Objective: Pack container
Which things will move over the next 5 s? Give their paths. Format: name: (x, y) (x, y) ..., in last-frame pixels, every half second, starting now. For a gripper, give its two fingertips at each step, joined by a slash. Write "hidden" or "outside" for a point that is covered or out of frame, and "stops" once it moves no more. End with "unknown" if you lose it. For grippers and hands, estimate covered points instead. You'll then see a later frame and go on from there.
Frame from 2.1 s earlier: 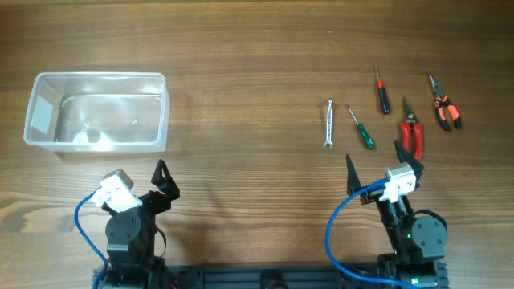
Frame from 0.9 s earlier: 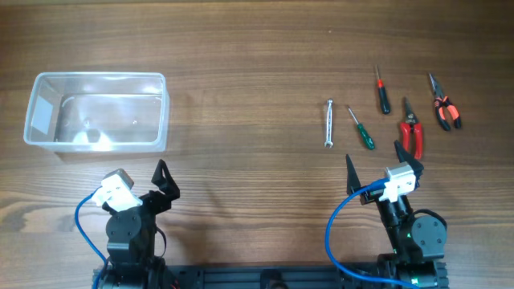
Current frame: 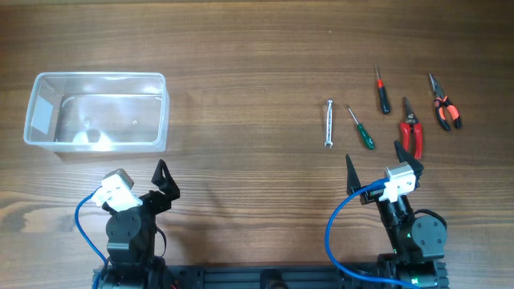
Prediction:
robot's left gripper: (127, 177)/(161, 162) (127, 177)/(161, 162) (127, 177)/(161, 162) (127, 177)/(161, 162) (126, 176)/(161, 161) (125, 168)/(161, 151) (138, 137)/(177, 119) (135, 136)/(168, 112) (134, 109)/(169, 96) (142, 116)/(176, 107) (154, 117)/(159, 116)
robot's right gripper: (348, 155)/(392, 142) (347, 156)/(391, 142) (347, 155)/(391, 142) (346, 156)/(389, 142) (346, 156)/(389, 143) (343, 156)/(380, 149) (339, 150)/(376, 146) (337, 137)/(375, 137) stops

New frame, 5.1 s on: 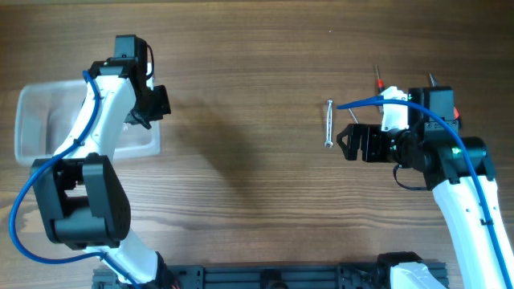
clear plastic container: (88, 120) (118, 110) (157, 102) (187, 101) (195, 102) (195, 102) (198, 103) (202, 105) (207, 106) (219, 109) (231, 110)
robot's left gripper: (155, 116)/(158, 116) (178, 116)/(178, 116) (225, 99)/(225, 99) (260, 106)/(262, 106) (255, 108)/(274, 109) (158, 72)/(198, 62) (57, 115)/(96, 85) (60, 119)/(99, 89) stops
robot's right gripper: (339, 139)/(377, 139) (339, 139)/(377, 139) (339, 138)/(377, 139) (339, 140)/(378, 141) (341, 140)/(380, 141) (348, 131)/(357, 130) (245, 110)/(245, 110) (240, 110)/(240, 110) (253, 120)/(253, 120) (270, 117)/(272, 116) (282, 115)/(285, 114)

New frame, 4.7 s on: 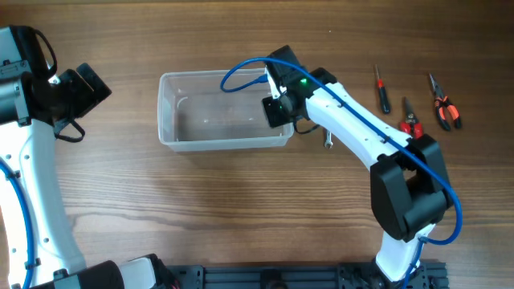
clear plastic container: (226, 110) (234, 111) stops
robot's right gripper: (276, 115)/(278, 114) (285, 115)/(289, 114) (279, 113)/(292, 111) (319, 65)/(365, 71) (320, 90)/(360, 97) (308, 112)/(345, 114) (311, 111)/(347, 113) (312, 122)/(345, 122) (323, 122)/(334, 122) (328, 122)/(329, 122) (328, 120)/(329, 120)

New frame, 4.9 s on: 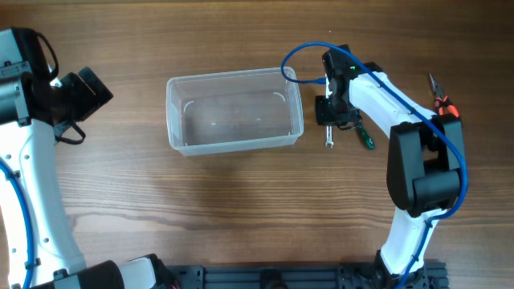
clear plastic container: (234, 111) (234, 111) (234, 111) (234, 111) (234, 111) (234, 111) (236, 111) (246, 111) (257, 111) (267, 111) (267, 111)
small silver wrench: (328, 123) (320, 85) (272, 96) (263, 111) (264, 113) (264, 112) (266, 112) (274, 112) (285, 112) (294, 112) (294, 112)
robot's right gripper: (328, 121)/(329, 121) (326, 78)/(328, 78) (258, 99)/(258, 97) (257, 115)/(258, 113) (256, 126)/(262, 109) (265, 96)/(265, 96) (285, 99)/(285, 99) (305, 99)/(305, 99) (322, 99)/(322, 99) (322, 103)/(322, 103) (297, 71)/(326, 67)

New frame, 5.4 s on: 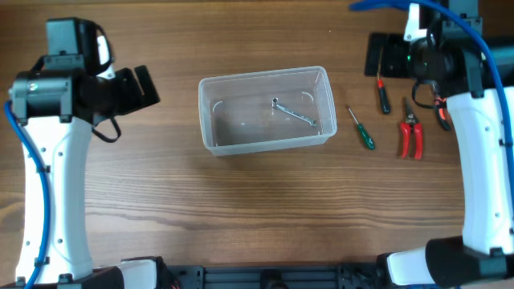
green-handled screwdriver: (362, 129) (362, 129) (362, 129) (362, 129) (364, 129) (363, 128) hidden (269, 119) stops
robot's right gripper: (368, 56)/(419, 58) (351, 115)/(390, 112) (345, 134)/(380, 128) (349, 141)/(378, 134) (362, 137)/(369, 135) (361, 134)/(365, 133) (290, 90)/(292, 85) (274, 124)/(277, 111) (313, 38)/(357, 10) (390, 76)/(430, 74) (376, 98)/(411, 96)

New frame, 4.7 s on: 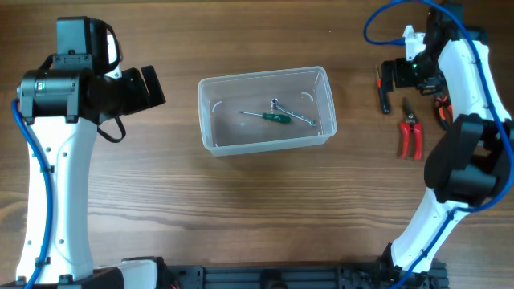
red and black screwdriver: (382, 91) (382, 91) (382, 91) (382, 91) (382, 91) (383, 91) (383, 76) hidden (266, 120) stops
robot's right gripper: (382, 86)/(419, 84) (374, 98)/(408, 95) (366, 95)/(399, 88) (370, 101)/(397, 96) (379, 102)/(394, 99) (382, 102)/(388, 101) (383, 60)/(390, 57) (280, 101)/(282, 95) (277, 123)/(287, 105) (429, 78)/(478, 99) (380, 130)/(415, 149)

